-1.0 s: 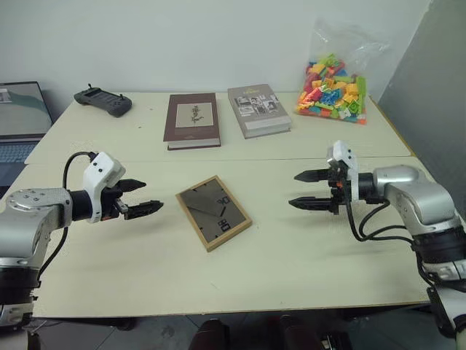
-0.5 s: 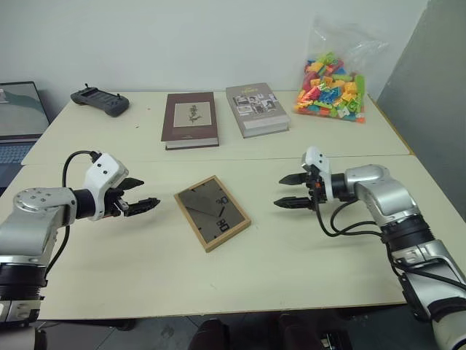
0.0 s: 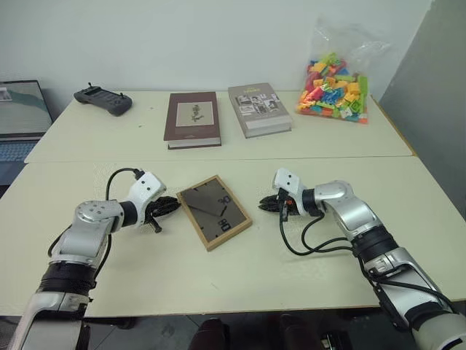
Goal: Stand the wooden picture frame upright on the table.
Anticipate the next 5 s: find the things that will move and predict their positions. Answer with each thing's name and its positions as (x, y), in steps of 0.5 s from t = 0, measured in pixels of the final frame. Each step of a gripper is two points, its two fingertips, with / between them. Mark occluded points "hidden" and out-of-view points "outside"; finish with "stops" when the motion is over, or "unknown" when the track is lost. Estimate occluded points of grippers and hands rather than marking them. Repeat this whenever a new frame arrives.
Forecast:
wooden picture frame: (213, 212) (231, 206) (246, 207) (245, 208) (243, 209) (229, 213) (235, 208) (236, 174) (237, 163) (238, 171) (232, 179)
left gripper: (178, 200)/(181, 204) (204, 203)/(205, 206) (220, 211)/(219, 215) (220, 217)/(216, 224) (221, 221)/(216, 231) (230, 222)/(223, 230) (230, 222)/(224, 227) (231, 192)/(226, 197) (232, 182)/(226, 188) (232, 190)/(226, 195) (224, 192)/(218, 198)
right gripper: (260, 201)/(258, 206) (258, 215)/(257, 217) (272, 213)/(272, 215) (269, 205)/(269, 208) (265, 199)/(265, 202) (253, 202)/(253, 205) (258, 203)/(258, 206) (266, 151)/(261, 160) (234, 142)/(221, 157) (246, 158)/(240, 180) (303, 152)/(294, 184)

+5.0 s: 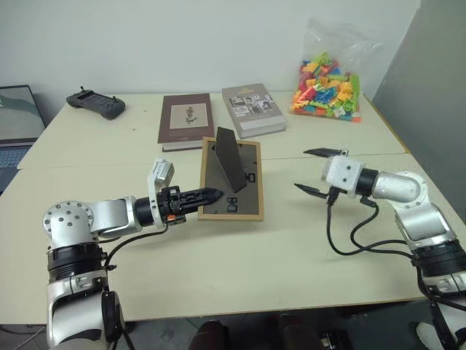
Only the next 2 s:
wooden picture frame: (232, 179) (242, 189) (248, 194) (268, 153) (258, 158)
left gripper: (224, 192)/(218, 198) (234, 203)/(227, 209) (237, 206)/(232, 212) (208, 190)/(225, 198) (200, 193)/(225, 208)
right gripper: (303, 152)/(294, 184) (256, 152)/(261, 182) (256, 168)/(259, 174) (269, 166)/(273, 164) (256, 178)/(260, 176)

